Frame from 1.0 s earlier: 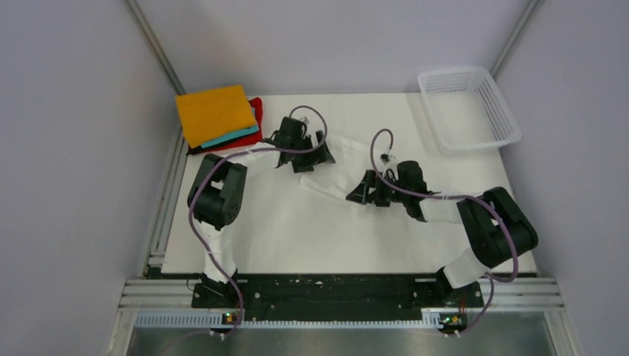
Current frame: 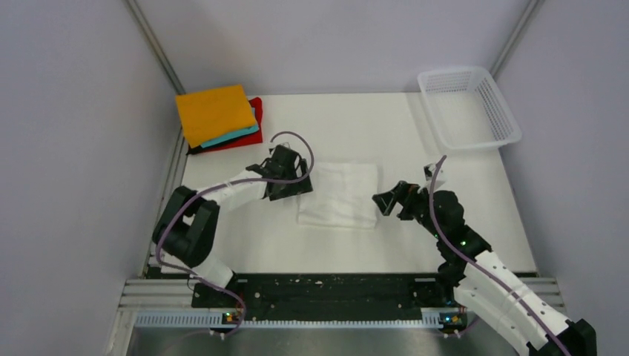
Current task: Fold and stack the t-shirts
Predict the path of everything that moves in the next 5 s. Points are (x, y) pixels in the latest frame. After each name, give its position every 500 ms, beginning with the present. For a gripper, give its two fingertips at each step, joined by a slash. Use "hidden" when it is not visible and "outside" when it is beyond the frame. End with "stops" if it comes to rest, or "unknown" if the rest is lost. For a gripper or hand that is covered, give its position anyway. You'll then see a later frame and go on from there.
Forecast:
white t-shirt: (338, 195) (339, 193) (317, 175) (294, 141) (260, 107) (243, 95) (224, 91) (214, 107) (211, 113) stops
robot's left gripper: (286, 196)/(310, 190) (317, 181)/(317, 181) (297, 164)/(298, 164) (269, 119)/(269, 119) (249, 84)/(249, 84) (236, 64)/(236, 64) (201, 72)/(201, 72) (172, 97)/(189, 94) (187, 100)/(212, 91) (240, 112)/(257, 98) (248, 113)/(267, 101)
robot's right gripper: (374, 196)/(396, 197) (380, 201)/(405, 205) (385, 203)/(410, 207) (387, 202)/(413, 206) (391, 202)/(418, 206) (393, 201)/(420, 206) stops

